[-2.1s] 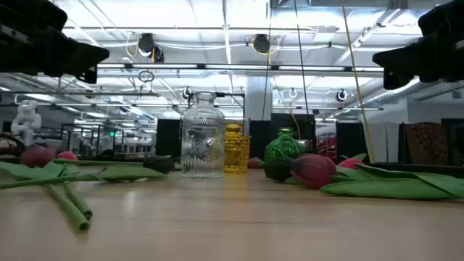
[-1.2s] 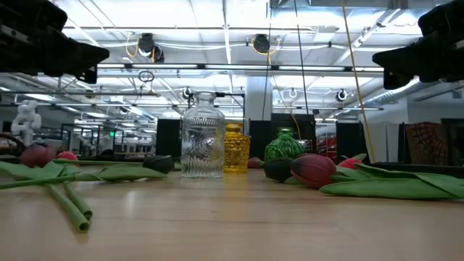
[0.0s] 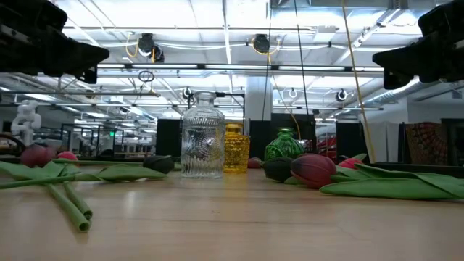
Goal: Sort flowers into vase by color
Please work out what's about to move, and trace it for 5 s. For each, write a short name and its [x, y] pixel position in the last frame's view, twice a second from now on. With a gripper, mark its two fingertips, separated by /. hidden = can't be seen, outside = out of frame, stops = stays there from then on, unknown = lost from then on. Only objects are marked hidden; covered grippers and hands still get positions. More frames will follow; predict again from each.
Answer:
robot's left gripper: [106, 55]/[106, 55] [106, 55]/[106, 55] [106, 55]/[106, 55] [106, 55]/[106, 55] [106, 55]/[106, 55] [106, 54]/[106, 54] [106, 55]/[106, 55] [109, 56]/[109, 56] [114, 61]/[114, 61] outside outside
robot's right gripper: [373, 60]/[373, 60] [374, 60]/[374, 60] [373, 60]/[373, 60] [374, 60]/[373, 60] [373, 60]/[373, 60] [373, 60]/[373, 60] [374, 60]/[374, 60] [373, 60]/[373, 60] [373, 49]/[373, 49] [367, 65]/[367, 65] [365, 79]/[365, 79]

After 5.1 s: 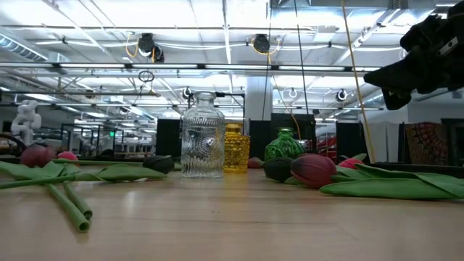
dark green-black tulip: [130, 165] [130, 165] [130, 165] [130, 165] [130, 165] [130, 165] [130, 165] [131, 164] [141, 135] [154, 57] [157, 9]
maroon tulip: [46, 179] [46, 179] [46, 179] [46, 179] [46, 179] [46, 179] [46, 179] [46, 179] [42, 176] [33, 171] [33, 171]
robot's left gripper: outside outside outside [165, 55]/[165, 54] [140, 125]/[145, 126] [136, 147]/[144, 148] [131, 158]/[140, 159] [136, 170]/[143, 173] [136, 146]/[136, 146] [165, 39]/[166, 38] outside
robot's right gripper: [365, 80]/[365, 80] [364, 0]/[364, 0] outside [324, 19]/[324, 19] [324, 16]/[324, 16] [322, 20]/[322, 20] [320, 22]/[320, 22] [320, 21]/[320, 21] [320, 21]/[320, 21] [314, 17]/[314, 17] outside

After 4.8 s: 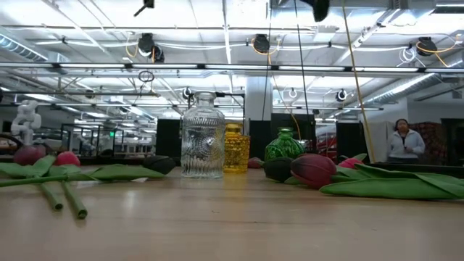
dark green-black tulip: [144, 7] [183, 12] [200, 12] [217, 13] [238, 17] [263, 24] [288, 31] [286, 44] [285, 51] [284, 56] [282, 62]
robot's left gripper: outside outside outside outside outside [213, 27]/[214, 20] [211, 30]/[212, 23] [211, 31]/[212, 24] [211, 32]/[211, 25] [209, 35]/[209, 29] [209, 35]/[209, 29]
robot's right gripper: outside outside outside outside outside outside [288, 6]/[288, 6] [278, 27]/[278, 27] [278, 32]/[278, 32] [278, 41]/[278, 41] [275, 49]/[275, 49]

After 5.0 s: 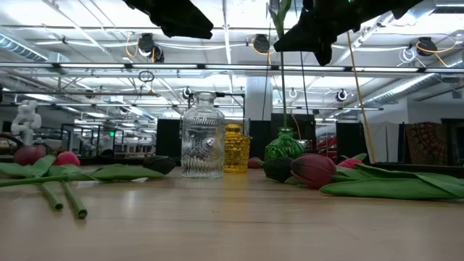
dark green-black tulip: [282, 62] [284, 72] [286, 82] [288, 93] stops
dark red tulip: [296, 164] [296, 164] [296, 164] [296, 164] [296, 164] [296, 164] [296, 164] [296, 164] [296, 146] [295, 124] [297, 60]
robot's left gripper: [209, 35]/[209, 29] [209, 35]/[209, 29] [207, 38]/[208, 31] [199, 51]/[199, 45] [196, 55]/[195, 51] [196, 55]/[195, 51] [198, 53]/[197, 48] [201, 49]/[199, 44] [200, 49]/[199, 45] [202, 48]/[202, 45] [208, 11]/[216, 10]
robot's right gripper: [275, 49]/[275, 49] [275, 58]/[275, 60] [281, 71]/[284, 77] [293, 58]/[298, 70] [319, 60]/[322, 70] [320, 110]/[326, 108] [326, 147]/[332, 146] [323, 173]/[330, 171] [326, 172]/[326, 172] [315, 134]/[315, 134] [317, 70]/[317, 70]

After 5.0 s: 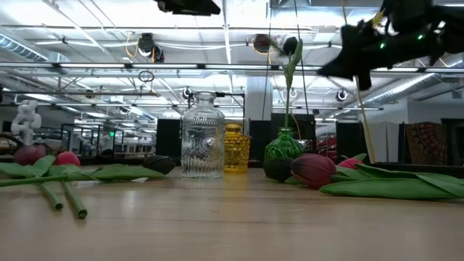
dark red tulip: [297, 60] [320, 6] [318, 4] [304, 7] [297, 7] [263, 10] [217, 27] [215, 43] [215, 59] [215, 71] [216, 84]
robot's left gripper: [208, 11]/[216, 10] outside outside outside outside outside [211, 23]/[211, 22] [208, 41]/[208, 41] [216, 65]/[217, 64] [212, 85]/[214, 79] [191, 99]/[195, 90]
robot's right gripper: [317, 70]/[317, 70] [322, 10]/[322, 10] outside outside outside outside outside outside outside outside outside

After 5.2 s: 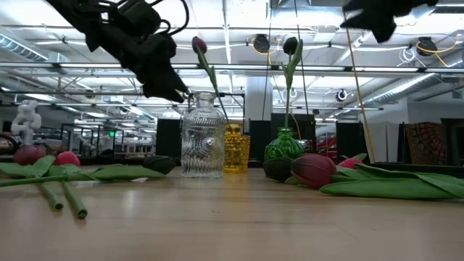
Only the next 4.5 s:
maroon tulip: [33, 171] [33, 171] [33, 171] [33, 171] [41, 171] [55, 170] [62, 170] stops
bright pink tulip: [69, 178] [69, 178] [69, 178] [69, 178] [78, 177] [93, 175] [104, 173] stops
black tulip with broad leaves: [109, 173] [109, 173] [109, 173] [109, 173] [112, 172] [118, 171] stops
robot's left gripper: [180, 99]/[182, 89] [140, 127]/[144, 115] [99, 138]/[103, 123] [55, 147]/[65, 133] [57, 167]/[75, 164] [95, 158]/[111, 159] [122, 148]/[138, 145] [93, 149]/[112, 143] [100, 169]/[114, 167] [119, 161]/[125, 160]
robot's right gripper: [343, 14]/[341, 28] [358, 65]/[359, 75] [358, 66]/[359, 75] [356, 63]/[356, 72] [353, 61]/[354, 69] stops

